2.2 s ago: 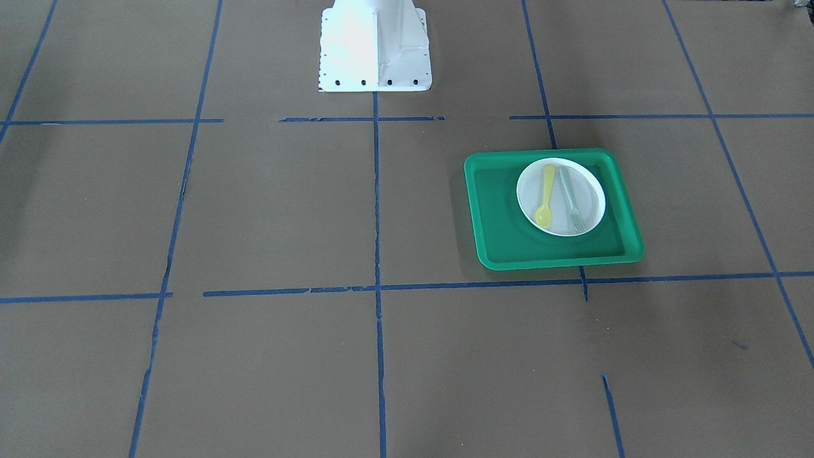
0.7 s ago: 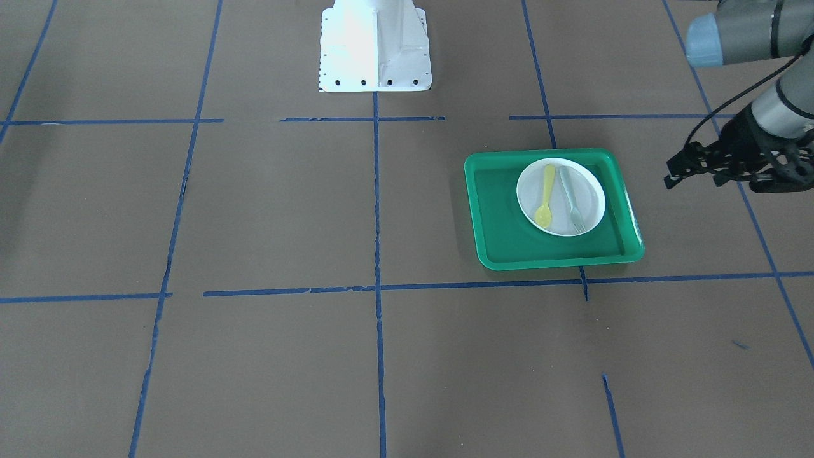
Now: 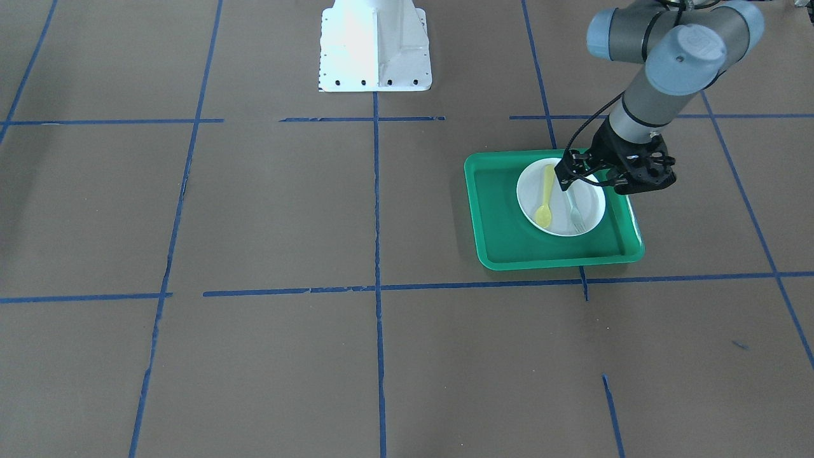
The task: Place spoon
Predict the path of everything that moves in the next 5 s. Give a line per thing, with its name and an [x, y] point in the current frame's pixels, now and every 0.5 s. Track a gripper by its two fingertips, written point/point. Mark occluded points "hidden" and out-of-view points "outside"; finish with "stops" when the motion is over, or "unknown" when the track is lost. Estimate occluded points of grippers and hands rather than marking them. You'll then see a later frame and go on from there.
yellow plastic spoon: [546, 198] [546, 198] [546, 198] [546, 198] [546, 198] [546, 198] [546, 198] [546, 197] [546, 196] [550, 188] [558, 176]
robot's left gripper: [592, 186]/[549, 192] [569, 197]/[530, 203] [562, 201]/[531, 205] [559, 201]/[529, 205] [556, 202]/[528, 205] [552, 202]/[531, 205] [551, 203]/[532, 205] [547, 203]/[537, 205] [546, 202]/[541, 203] [548, 195]/[542, 195] [563, 178]/[556, 178]

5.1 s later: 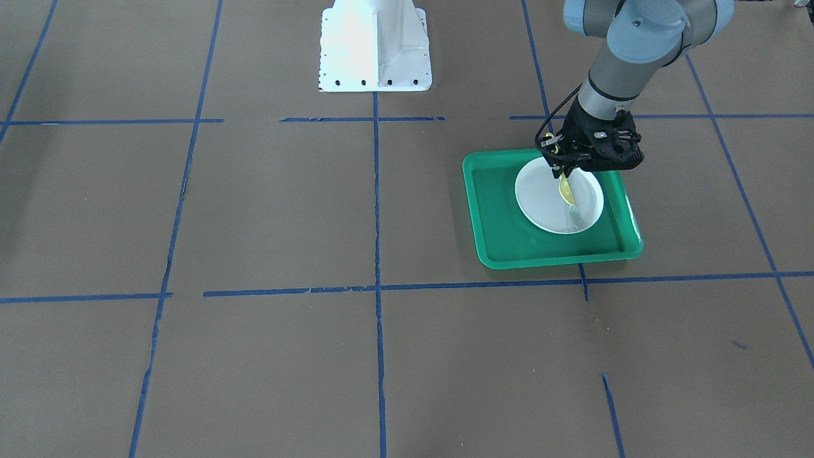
yellow plastic spoon: [560, 173] [525, 182] [509, 189] [505, 196] [501, 201] [497, 205] stops
robot's left gripper: [562, 177]/[555, 177] [526, 185]/[520, 185] [505, 200]/[499, 201] [502, 204]/[496, 205] [502, 205]/[496, 205] [505, 204]/[494, 205] [508, 202]/[493, 203] [542, 193]/[505, 193] [636, 208]/[581, 206] [769, 215]/[706, 208] outside

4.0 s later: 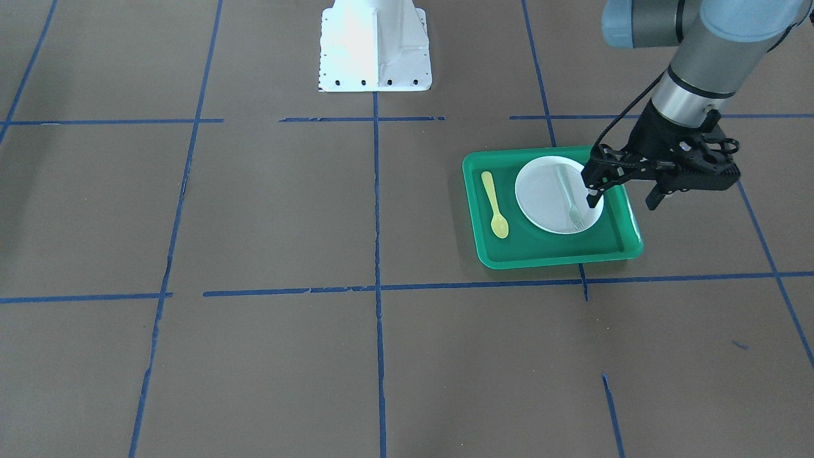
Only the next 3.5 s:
robot's left gripper: [642, 209]/[587, 207] [777, 214]/[714, 208] outside outside outside stops

